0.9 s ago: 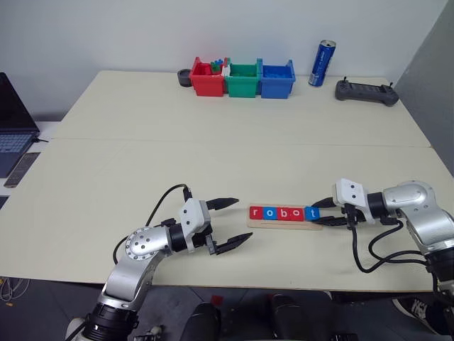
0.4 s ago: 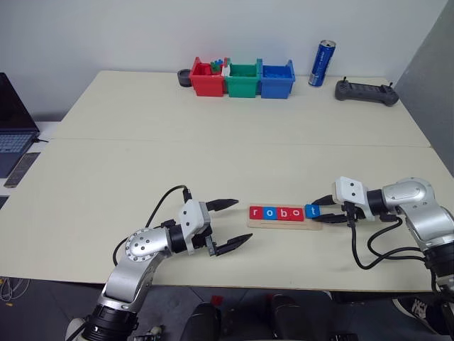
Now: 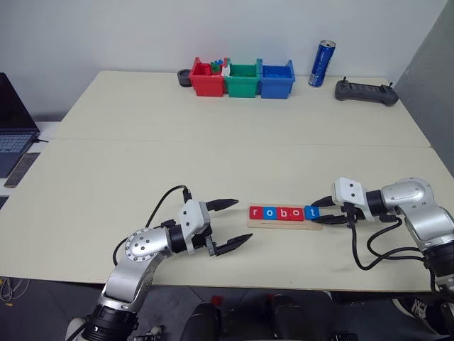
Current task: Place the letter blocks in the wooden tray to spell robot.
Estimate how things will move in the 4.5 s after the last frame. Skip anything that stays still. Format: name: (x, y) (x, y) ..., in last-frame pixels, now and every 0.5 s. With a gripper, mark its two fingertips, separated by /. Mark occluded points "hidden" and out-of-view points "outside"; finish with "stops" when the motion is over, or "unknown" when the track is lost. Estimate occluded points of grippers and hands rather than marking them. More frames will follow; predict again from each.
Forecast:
left gripper: (239, 201)/(253, 234) (238, 202)/(253, 234) (239, 199)/(253, 232) (239, 201)/(253, 233) (238, 201)/(253, 234) (239, 201)/(253, 234) (240, 201)/(253, 234) (240, 201)/(253, 234) (239, 201)/(252, 234) (230, 205)/(244, 237)
right gripper: (310, 205)/(311, 220) (310, 199)/(311, 226) (312, 192)/(312, 210) (309, 196)/(310, 200) (306, 200)/(307, 203) (306, 203)/(307, 205) (307, 198)/(308, 200) (305, 203)/(307, 204) (319, 209)/(319, 211) (329, 208)/(324, 234)

